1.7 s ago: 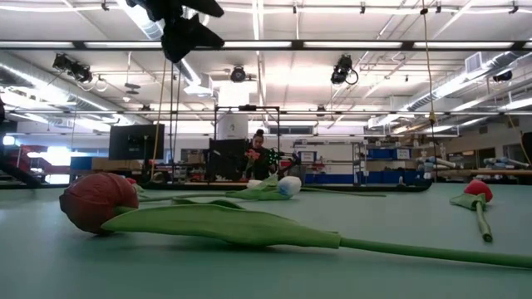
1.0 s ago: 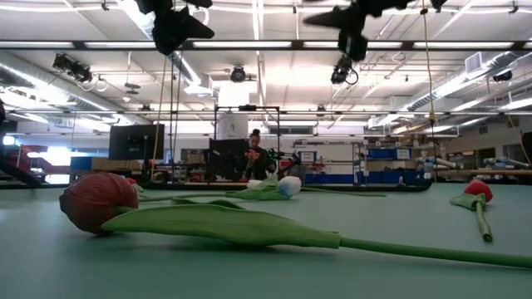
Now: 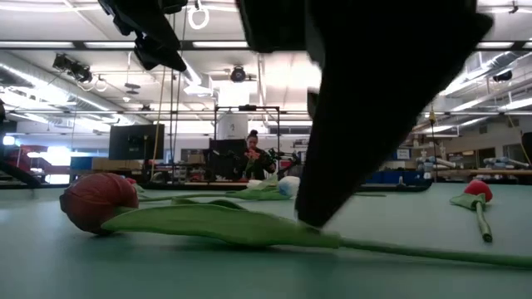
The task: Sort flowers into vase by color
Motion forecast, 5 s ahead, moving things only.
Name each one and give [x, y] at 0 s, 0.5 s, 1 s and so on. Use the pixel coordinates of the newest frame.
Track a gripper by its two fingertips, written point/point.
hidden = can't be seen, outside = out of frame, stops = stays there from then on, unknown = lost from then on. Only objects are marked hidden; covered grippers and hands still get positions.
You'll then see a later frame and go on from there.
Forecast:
dark red tulip: [266, 230] [267, 225] [274, 207] [257, 67] [244, 9] [248, 5] [200, 13] [165, 17] [170, 15] hidden hidden
red tulip: [476, 204] [476, 204] [471, 204] [441, 203] [432, 203] stops
robot's left gripper: [183, 69]/[177, 48] [175, 76]/[167, 56] [173, 78]/[164, 59] [174, 28]/[172, 3] outside outside outside outside outside outside outside
robot's right gripper: [307, 206]/[309, 217] [317, 224]/[321, 224] [323, 235]/[324, 235] [248, 50]/[248, 51] outside outside outside outside outside outside outside

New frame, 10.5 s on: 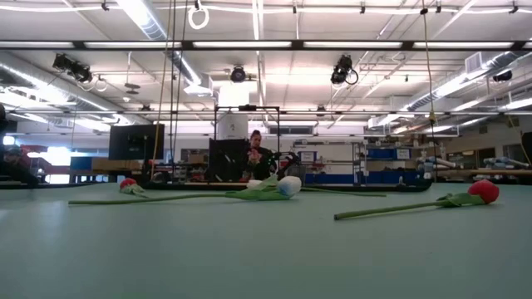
white tulip: [311, 189] [311, 189] [311, 189] [311, 189] [311, 189] [311, 189] [311, 189] [311, 189] [311, 188] [308, 168] [294, 84]
robot's left gripper: outside outside outside outside [219, 36]/[220, 5] [201, 48]/[206, 23] [206, 73]/[213, 54] [203, 87]/[216, 70] [201, 89]/[215, 72] [201, 89]/[215, 72] [221, 69]/[230, 50]
robot's right gripper: outside outside outside outside outside outside [318, 125]/[322, 128] [312, 177]/[317, 178] [311, 195]/[314, 196] [301, 172]/[301, 172] [286, 85]/[286, 85]

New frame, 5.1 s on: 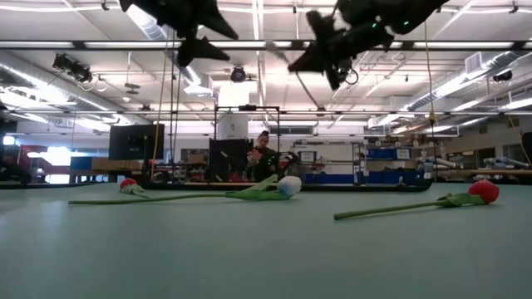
white tulip: [291, 67] [292, 8] [279, 5] [278, 4] [295, 12] [317, 22] [338, 32] [441, 5] hidden hidden hidden
robot's left gripper: [228, 60]/[236, 40] [260, 16]/outside outside outside outside [278, 1]/[277, 1] [247, 31]/[245, 16] [237, 35]/[235, 21] [234, 45]/[234, 32] [233, 45]/[234, 30] [233, 43]/[235, 27]
robot's right gripper: [288, 66]/[288, 66] outside outside outside outside outside outside outside outside outside outside

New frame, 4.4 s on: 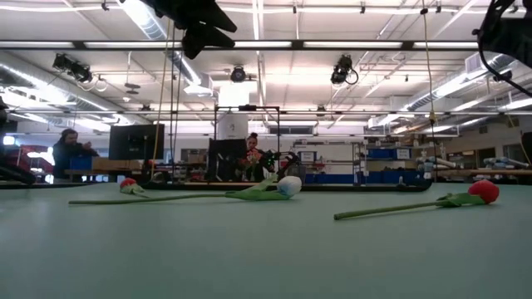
robot's left gripper: [233, 46]/[234, 31] [233, 43]/[235, 28] [233, 43]/[235, 27] [234, 41]/[236, 25] [234, 41]/[236, 25] [234, 41]/[236, 25] [205, 81]/[216, 70] [203, 83]/[215, 72] [202, 85]/[213, 75] [177, 118]/[193, 111] [136, 165]/[153, 161]
robot's right gripper: outside outside outside outside outside outside outside outside outside [292, 3]/[299, 25] [290, 4]/[296, 27]

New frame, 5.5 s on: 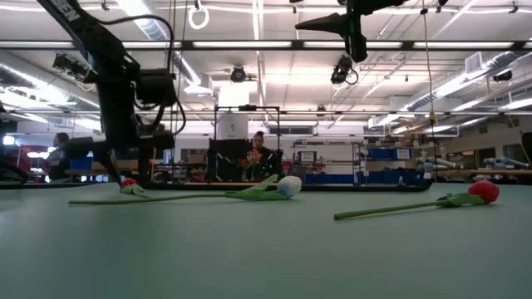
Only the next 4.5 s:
red tulip: [132, 189] [131, 189] [167, 162] [234, 74] [242, 34] [242, 35] [242, 36] [251, 33] [296, 25] [326, 17]
robot's left gripper: [122, 183]/[141, 180] [125, 196]/[137, 195] [143, 190]/[144, 190] [245, 74]/[245, 72] [258, 7]/[258, 5] outside outside [265, 4]/outside outside outside
robot's right gripper: [290, 3]/[295, 28] [290, 0]/[295, 25] [291, 1]/[296, 25] [290, 8]/[296, 30] outside/[291, 7] outside/[269, 8] outside/[254, 7] outside outside outside

